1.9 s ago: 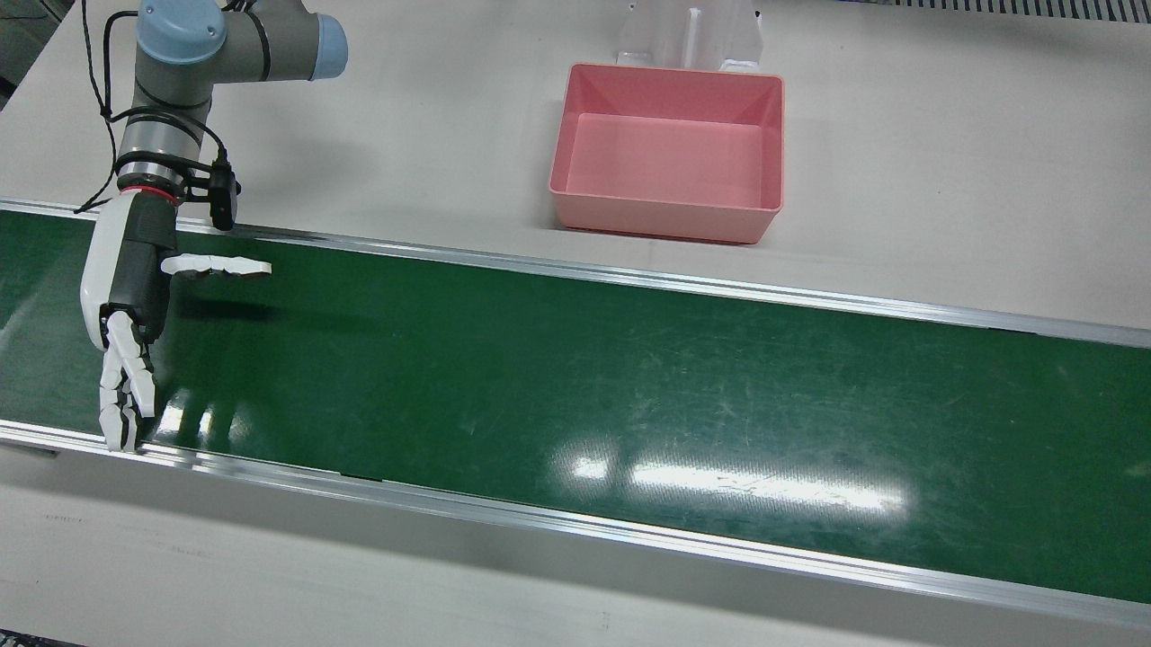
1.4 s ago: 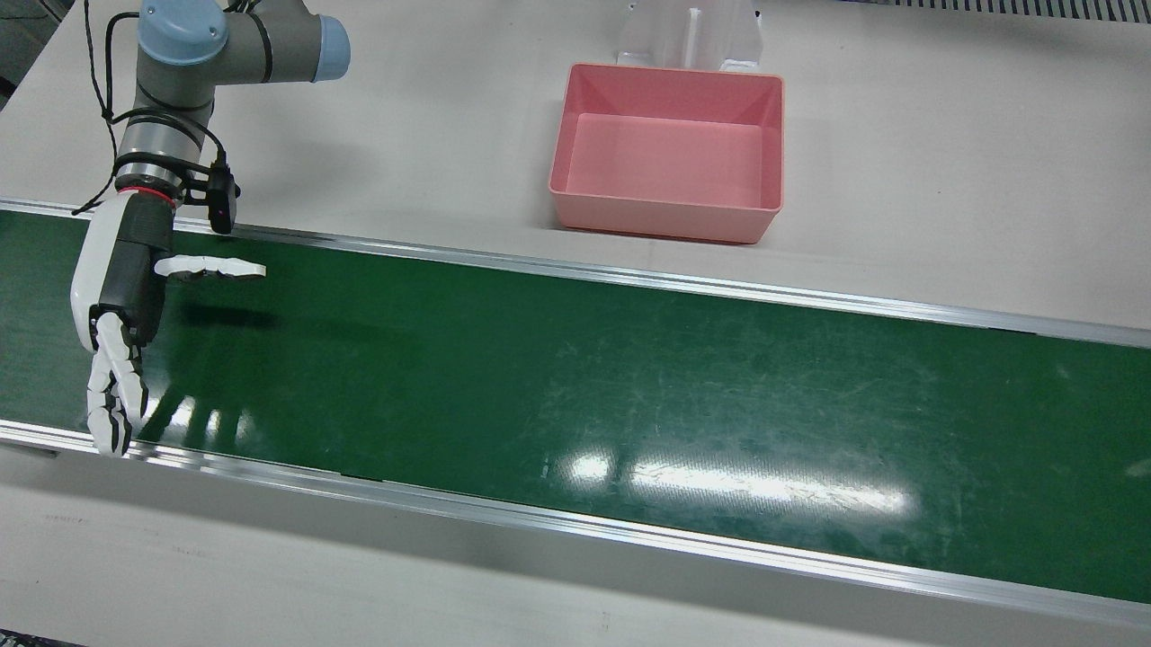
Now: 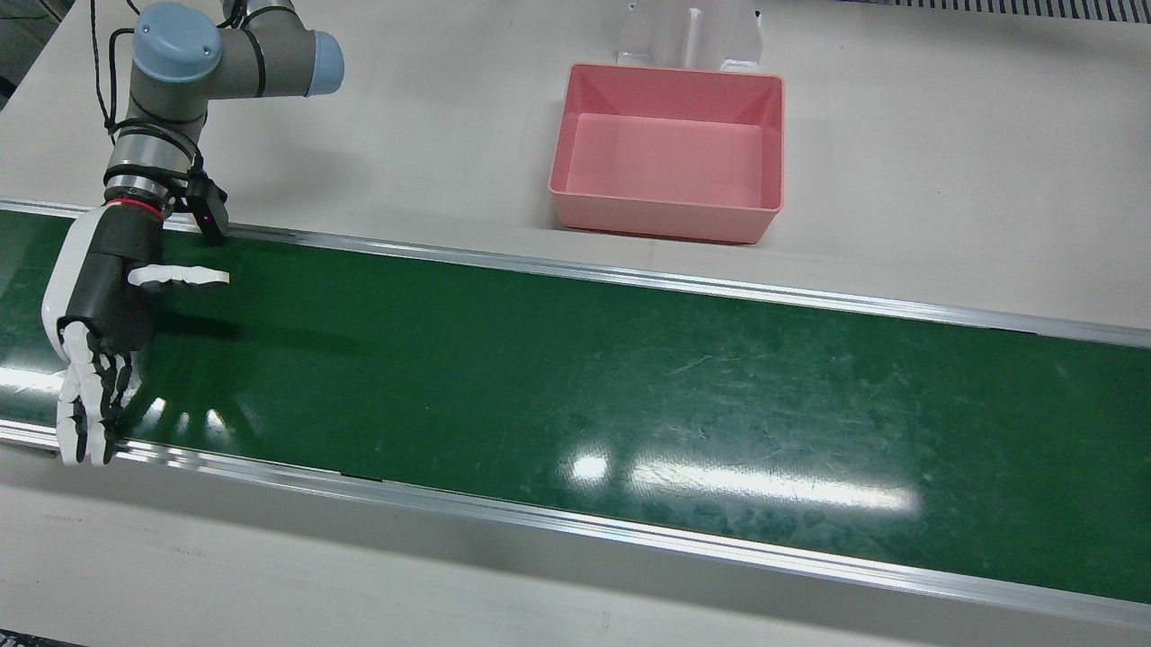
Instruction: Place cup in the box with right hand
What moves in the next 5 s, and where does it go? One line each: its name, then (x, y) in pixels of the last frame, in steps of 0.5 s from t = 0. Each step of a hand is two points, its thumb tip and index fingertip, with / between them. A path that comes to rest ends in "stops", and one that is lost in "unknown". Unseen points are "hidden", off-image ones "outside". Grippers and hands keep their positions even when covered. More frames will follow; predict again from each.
blue plastic cup: hidden hidden hidden (1041, 441) (954, 429) (868, 416) (795, 405) (725, 395) (655, 384) (573, 373) (491, 362)
white five-fingered robot hand: (227, 277)/(95, 417) (239, 271)/(111, 414) (252, 265)/(127, 411) (265, 259)/(143, 408) (274, 269)/(153, 416) (282, 278)/(163, 424) stops

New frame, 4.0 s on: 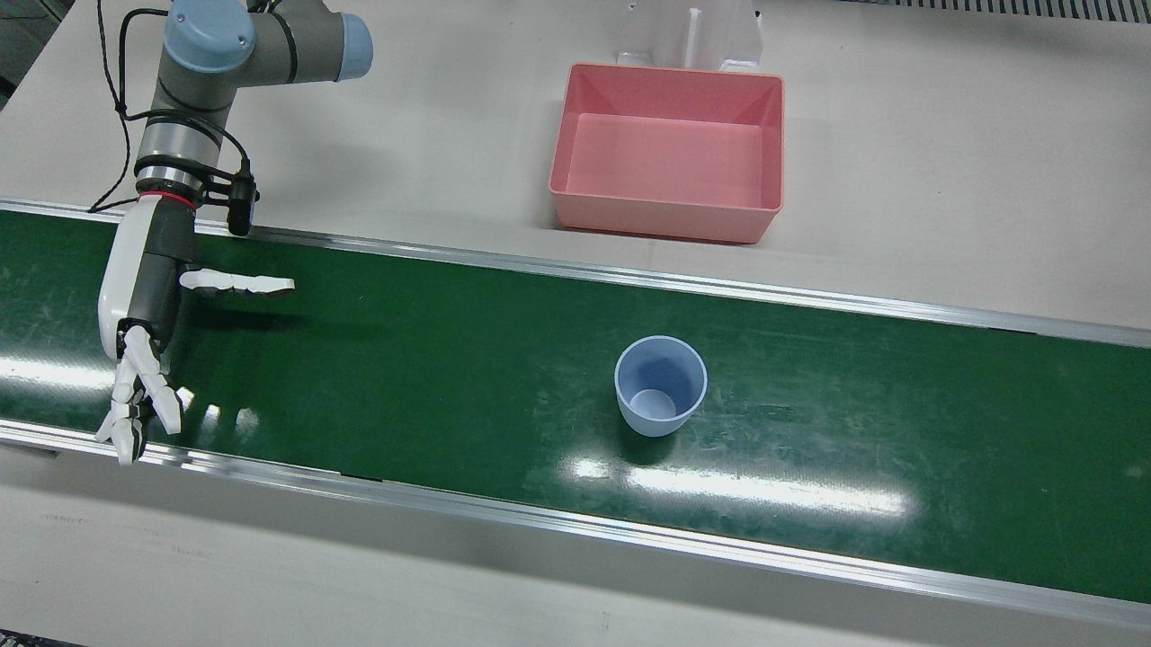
blue plastic cup: (660, 385) (578, 374) (496, 363) (429, 354) (377, 348) (325, 341) (274, 333) (223, 324) (175, 315) (178, 296) (348, 192)
white five-fingered robot hand: (291, 284)/(174, 430) (291, 282)/(171, 431) (290, 280)/(167, 432) (290, 279)/(166, 433) (290, 279)/(167, 432) (289, 279)/(167, 431) (274, 269)/(171, 418) (259, 259)/(175, 404) (244, 249)/(178, 391) (238, 228)/(180, 368) (391, 138)/(357, 252)

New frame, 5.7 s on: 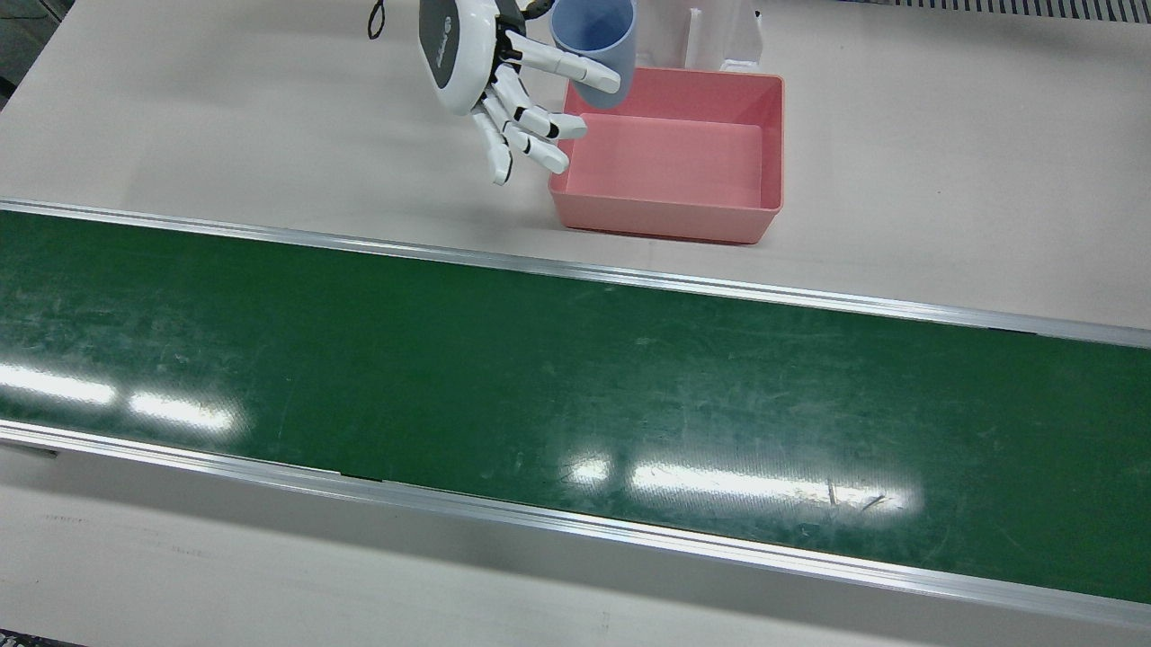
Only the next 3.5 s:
blue plastic cup: (595, 43) (653, 79) (710, 115) (739, 133) stops

